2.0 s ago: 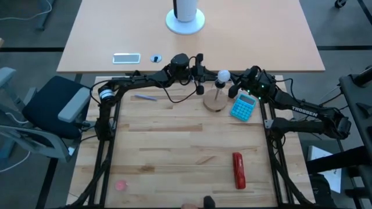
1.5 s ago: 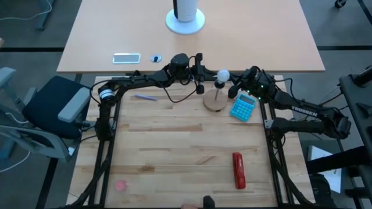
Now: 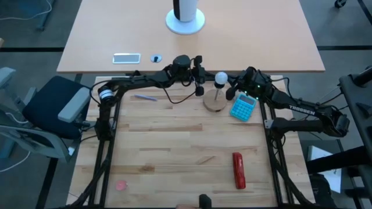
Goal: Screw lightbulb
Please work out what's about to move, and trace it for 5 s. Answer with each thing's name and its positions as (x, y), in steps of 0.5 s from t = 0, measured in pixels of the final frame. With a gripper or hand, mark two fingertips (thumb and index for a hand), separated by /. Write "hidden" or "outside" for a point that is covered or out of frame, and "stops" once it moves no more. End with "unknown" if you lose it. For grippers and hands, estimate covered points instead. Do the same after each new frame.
robot's left gripper: (215, 76)/(215, 76) (212, 84)/(212, 84) (215, 81)/(215, 81) (216, 78)/(216, 78) (215, 76)/(215, 76) (216, 75)/(216, 75) (216, 74)/(216, 74) (216, 73)/(216, 73) (212, 77)/(212, 77) (214, 78)/(214, 78) (215, 77)/(215, 77)

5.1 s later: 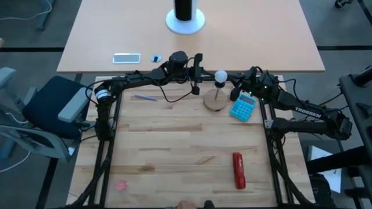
robot's left gripper: (215, 76)/(215, 76) (216, 75)/(216, 75) (215, 74)/(215, 74) (216, 74)/(216, 74) (216, 74)/(216, 74) (215, 71)/(215, 71) (215, 71)/(215, 71) (214, 71)/(214, 71) (210, 70)/(210, 70) (210, 72)/(210, 72) (211, 74)/(211, 74)

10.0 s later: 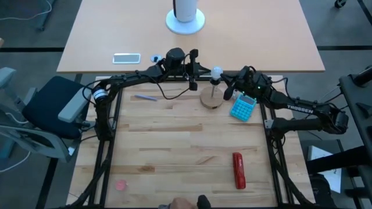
human hand: (191, 208)/(196, 206) (191, 208)/(196, 206) (190, 208)/(195, 206) (187, 208)/(193, 206) (187, 208)/(193, 206) (188, 208)/(194, 205) (188, 208)/(194, 204) (187, 208)/(193, 205) (187, 208)/(194, 205) (186, 208)/(193, 204) (184, 207)/(192, 202)
robot's left gripper: (212, 72)/(212, 72) (211, 71)/(211, 71) (211, 71)/(211, 71) (208, 69)/(208, 69) (208, 70)/(208, 70) (209, 70)/(209, 71) (209, 70)/(209, 70) (208, 68)/(208, 68) (209, 72)/(209, 72) (209, 71)/(209, 71) (204, 65)/(204, 65)
robot's right gripper: (219, 76)/(219, 76) (218, 76)/(218, 76) (220, 72)/(220, 72) (225, 70)/(225, 70) (221, 71)/(221, 71) (222, 68)/(222, 68) (220, 69)/(220, 69) (220, 70)/(220, 70) (222, 70)/(222, 70) (220, 72)/(220, 72) (223, 66)/(224, 66)

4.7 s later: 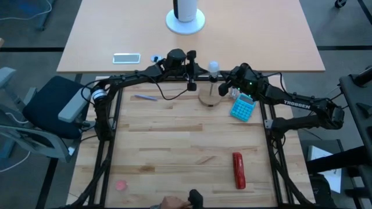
robot's left gripper: (207, 71)/(207, 71) (206, 65)/(206, 65) (208, 69)/(208, 69) (205, 65)/(205, 65) (208, 67)/(208, 67) (207, 65)/(207, 65) (207, 65)/(207, 65) (210, 69)/(210, 69) (210, 68)/(210, 68) (206, 63)/(206, 63) (205, 71)/(205, 71)

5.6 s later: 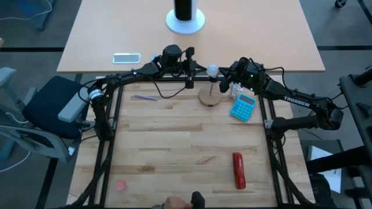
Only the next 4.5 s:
human hand: (186, 208)/(192, 205) (186, 208)/(192, 206) (185, 208)/(191, 206) (181, 208)/(188, 204) (185, 208)/(192, 204) (178, 207)/(187, 200) (184, 207)/(193, 202) (188, 208)/(195, 205) stops

